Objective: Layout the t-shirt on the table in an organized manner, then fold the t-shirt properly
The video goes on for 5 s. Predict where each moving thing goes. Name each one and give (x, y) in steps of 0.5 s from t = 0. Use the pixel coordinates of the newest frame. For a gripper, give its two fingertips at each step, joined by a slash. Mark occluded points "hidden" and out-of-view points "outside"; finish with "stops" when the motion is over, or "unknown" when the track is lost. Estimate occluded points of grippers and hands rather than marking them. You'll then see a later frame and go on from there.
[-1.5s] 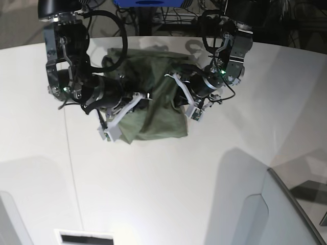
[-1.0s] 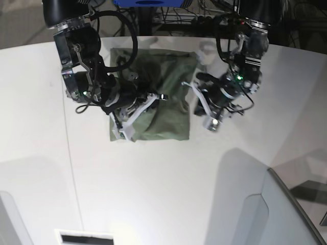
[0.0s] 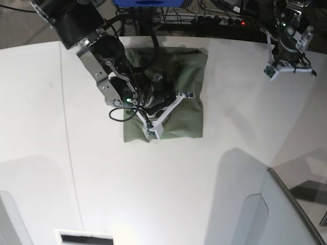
robot's left gripper: (284, 65)/(284, 65) (285, 65)/(285, 65) (286, 72)/(286, 72) (287, 70)/(287, 69) (300, 57)/(300, 57) (300, 57)/(300, 57) (300, 57)/(300, 57) (300, 57)/(300, 57) (300, 60)/(300, 60) (303, 67)/(303, 67) (306, 57)/(306, 57)
robot's right gripper: (176, 101)/(174, 101) (192, 100)/(175, 101) (214, 92)/(197, 96) (230, 92)/(216, 103) (148, 107)/(147, 107) (148, 95)/(148, 95) (162, 108)/(162, 108) (189, 119)/(189, 120) (184, 92)/(184, 92) (202, 65)/(186, 74) (200, 65)/(184, 74)

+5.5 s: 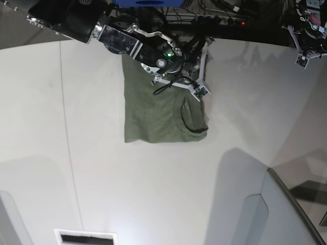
robot's left gripper: (305, 57)/(305, 57) (304, 63)/(304, 63) (303, 64)/(302, 64) (267, 89)/(266, 89) (225, 100)/(202, 89) (300, 90)/(300, 90) (306, 80)/(306, 80) (308, 87)/(308, 87) (309, 93)/(308, 93) stops
robot's right gripper: (198, 66)/(198, 66) (215, 63)/(214, 63) (219, 59)/(209, 68) (161, 117)/(142, 123) (137, 103)/(118, 106) (166, 69)/(165, 69) (178, 55)/(178, 55) (171, 55)/(170, 55) (178, 75)/(178, 76) (174, 57)/(174, 57) (173, 54)/(173, 54)

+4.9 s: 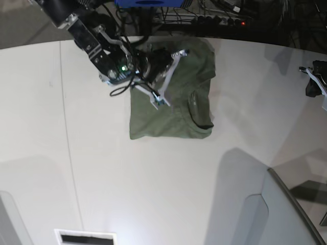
green t-shirt: (171, 89) (171, 89) (171, 89) (171, 89) (171, 88) (175, 87) (184, 87) (179, 93) (162, 100) (160, 105) (162, 109)
robot's left gripper: (309, 94)/(309, 94) (305, 93)/(305, 93) (267, 96)/(267, 96) (225, 107)/(200, 93) (210, 101)/(185, 89) (200, 92)/(198, 91) (208, 105)/(207, 103) (187, 121)/(187, 119) (153, 132)/(153, 130) (157, 134)/(158, 132) (157, 136)/(158, 134)
robot's right gripper: (174, 64)/(173, 64) (167, 132)/(167, 132) (143, 147)/(143, 148) (71, 118)/(69, 118) (67, 107)/(65, 107) (67, 105)/(65, 105) (66, 98)/(64, 98) (66, 99)/(63, 98) (66, 99)/(63, 99) (53, 101)/(51, 100) (53, 101)/(51, 100)

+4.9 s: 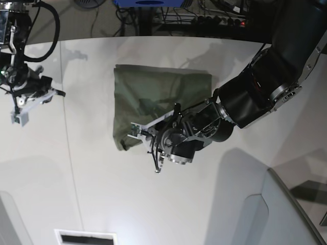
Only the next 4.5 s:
robot's left gripper: (157, 136)/(158, 134) (155, 147)/(160, 129) (145, 187)/(154, 153) (182, 121)/(182, 121) (197, 85)/(196, 85) (189, 111)/(189, 111) (187, 88)/(187, 88) (225, 113)/(225, 113) (245, 2)/(245, 2) outside
robot's right gripper: (53, 101)/(51, 101) (53, 101)/(51, 100) (55, 100)/(53, 100) (116, 106)/(113, 107) (136, 93)/(134, 94) (135, 100)/(133, 101) (139, 94)/(137, 94) (117, 80)/(114, 80) outside outside

